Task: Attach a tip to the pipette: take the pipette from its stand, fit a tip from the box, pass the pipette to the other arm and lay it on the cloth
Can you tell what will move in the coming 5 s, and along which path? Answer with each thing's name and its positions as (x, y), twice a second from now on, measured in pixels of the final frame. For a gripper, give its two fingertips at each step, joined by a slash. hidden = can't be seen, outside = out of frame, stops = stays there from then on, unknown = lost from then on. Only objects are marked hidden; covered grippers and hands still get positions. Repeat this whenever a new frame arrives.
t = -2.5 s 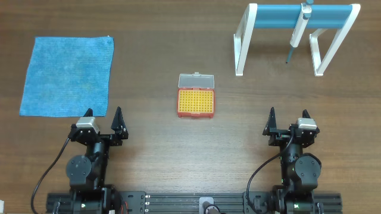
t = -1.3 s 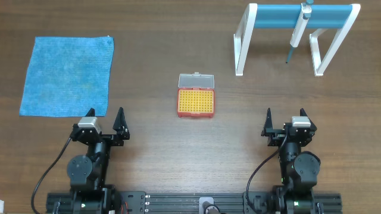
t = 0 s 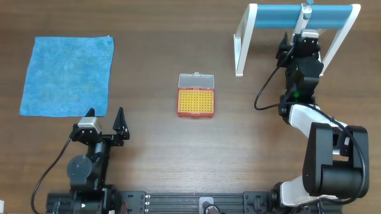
white and blue pipette: (299, 29) (303, 27) (254, 56) (207, 76) (191, 80) (191, 80) (192, 80) (191, 80) (192, 80) (192, 82) (193, 84)
yellow pipette tip: (195, 100) (195, 100) (195, 100) hidden hidden hidden hidden hidden hidden hidden (188, 130)
robot's right gripper: (288, 33)/(307, 35) (298, 33)/(301, 33) (256, 52)/(260, 51) (192, 88)/(194, 86) (187, 82)/(190, 80) (186, 84)/(188, 82) (188, 84)/(190, 81) (188, 84)/(190, 82) (188, 84)/(190, 82) (187, 82)/(189, 79) (188, 93)/(190, 90)

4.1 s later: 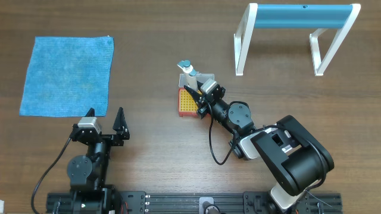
white and blue pipette: (192, 80) (192, 82) (193, 85) (188, 96) (186, 101) (187, 101) (117, 84) (48, 66) (54, 63) (64, 69) (73, 74)
yellow pipette tip: hidden hidden (188, 130) (186, 148) (187, 155) (189, 160) (128, 139) (65, 117) hidden hidden hidden
robot's left gripper: (93, 106)/(119, 106) (93, 106)/(119, 106) (93, 106)/(119, 106) (128, 109)/(127, 107) (163, 78)/(162, 85) (201, 82)/(201, 82) (118, 105)/(120, 101) (47, 53)/(52, 50) (56, 45)/(61, 46) (67, 55)/(72, 55) (56, 58)/(80, 58)
robot's right gripper: (188, 84)/(190, 82) (189, 84)/(191, 81) (187, 95)/(188, 93) (181, 111)/(182, 109) (180, 116)/(180, 115) (177, 122)/(180, 110) (263, 91)/(266, 81) (281, 95)/(297, 107) (282, 109)/(300, 123) stops

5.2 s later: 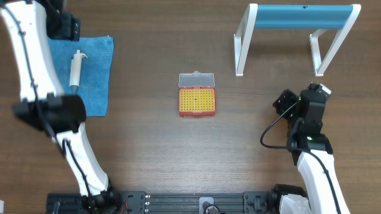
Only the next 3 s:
robot's left gripper: (44, 30)/(74, 31) (52, 107)/(85, 98) (88, 136)/(111, 124) (85, 109)/(114, 106) (94, 107)/(122, 105) stops
robot's right gripper: (286, 89)/(304, 103) (293, 111)/(329, 118) (279, 141)/(312, 147) (279, 142)/(312, 147) (279, 142)/(312, 147) (280, 139)/(312, 145) (265, 110)/(297, 109)

